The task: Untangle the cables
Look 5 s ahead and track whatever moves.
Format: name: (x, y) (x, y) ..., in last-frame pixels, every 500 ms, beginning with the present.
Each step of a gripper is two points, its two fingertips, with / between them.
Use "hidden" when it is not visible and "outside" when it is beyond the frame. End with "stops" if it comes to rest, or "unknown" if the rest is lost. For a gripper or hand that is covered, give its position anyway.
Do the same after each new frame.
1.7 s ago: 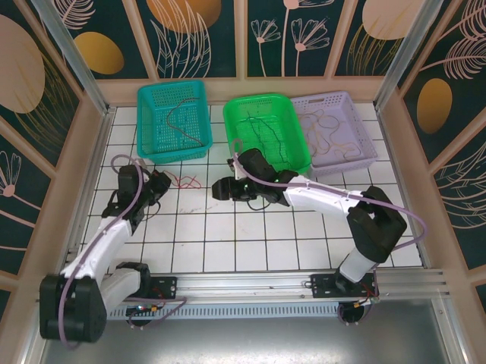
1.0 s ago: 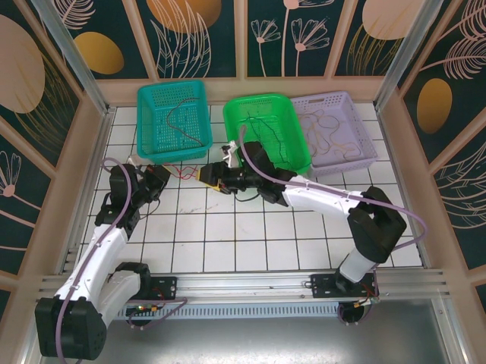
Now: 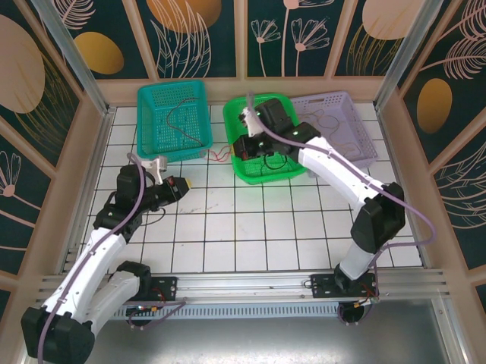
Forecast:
red cable: (220, 154) (222, 148) (225, 143) (224, 141) (225, 141) (230, 144) (236, 148) (243, 152) (236, 149) (234, 145) (240, 136)
robot's left gripper: (190, 182)/(190, 182) (184, 175)/(188, 169) (214, 157)/(215, 152) (225, 151)/(228, 145) (221, 152)/(227, 147) (226, 147)/(230, 145) (226, 153)/(226, 153) (227, 177)/(227, 177) (230, 156)/(230, 156) (227, 119)/(227, 119) (208, 117)/(208, 103)
robot's right gripper: (234, 151)/(234, 151) (244, 155)/(244, 155) (243, 144)/(243, 144) (238, 147)/(238, 147) (240, 147)/(240, 147) (240, 147)/(240, 147) (256, 140)/(256, 140) (266, 135)/(266, 135) (253, 149)/(253, 149) (236, 159)/(236, 159) (263, 141)/(263, 141)

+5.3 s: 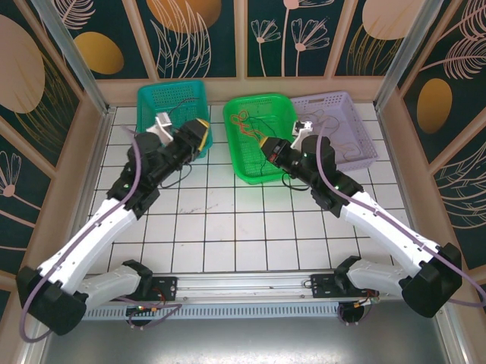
red cable: (246, 125) (238, 135) (233, 142) (233, 146) (235, 151) (231, 150) (228, 149) (225, 148) (237, 140) (250, 132) (250, 127)
robot's left gripper: (205, 131)/(207, 123) (226, 143)/(230, 137) (230, 143)/(231, 142) (225, 146)/(225, 146) (223, 148)/(223, 148) (223, 148)/(223, 148) (217, 147)/(217, 147) (216, 146)/(216, 146) (237, 158)/(237, 158) (246, 186)/(246, 186) (220, 184)/(220, 184)
robot's right gripper: (263, 142)/(263, 142) (254, 149)/(254, 150) (249, 154)/(249, 154) (252, 154)/(252, 155) (252, 144)/(260, 148) (244, 136)/(254, 145) (233, 140)/(231, 157) (238, 149)/(238, 150) (267, 102)/(268, 102) (266, 57)/(266, 57) (303, 68)/(303, 68)

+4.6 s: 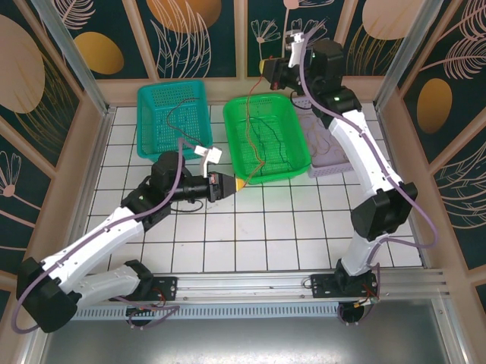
red cable: (252, 130) (249, 126) (246, 122) (245, 124) (224, 140) (199, 110) (187, 107) (178, 110) (169, 113) (166, 120) (166, 121)
robot's left gripper: (243, 183)/(243, 183) (209, 180)/(209, 180) (189, 171)/(198, 162) (205, 121)/(231, 123) (207, 131)/(231, 140) (205, 127)/(205, 127) (173, 104)/(173, 104) (167, 93)/(167, 93) (174, 119)/(175, 118) (166, 129)/(177, 123) (152, 121)/(174, 109)
robot's right gripper: (262, 63)/(262, 63) (307, 74)/(307, 74) (295, 65)/(295, 65) (264, 68)/(265, 68) (244, 78)/(244, 78) (238, 77)/(247, 80) (256, 78)/(275, 85) (257, 94)/(275, 101) (253, 99)/(270, 107) (252, 105)/(269, 113) (267, 103)/(289, 113)

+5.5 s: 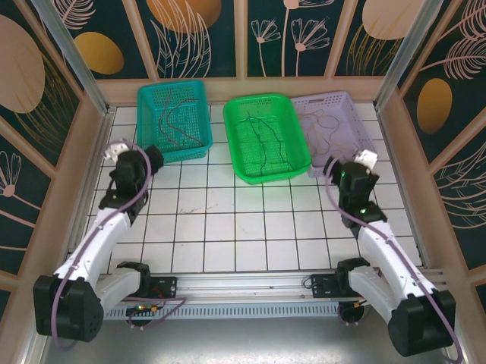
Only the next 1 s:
robot's left gripper: (125, 165)/(149, 149) (123, 178)/(149, 169) (126, 177)/(152, 170)
robot's right gripper: (337, 158)/(365, 169) (328, 169)/(354, 175) (333, 166)/(358, 171)

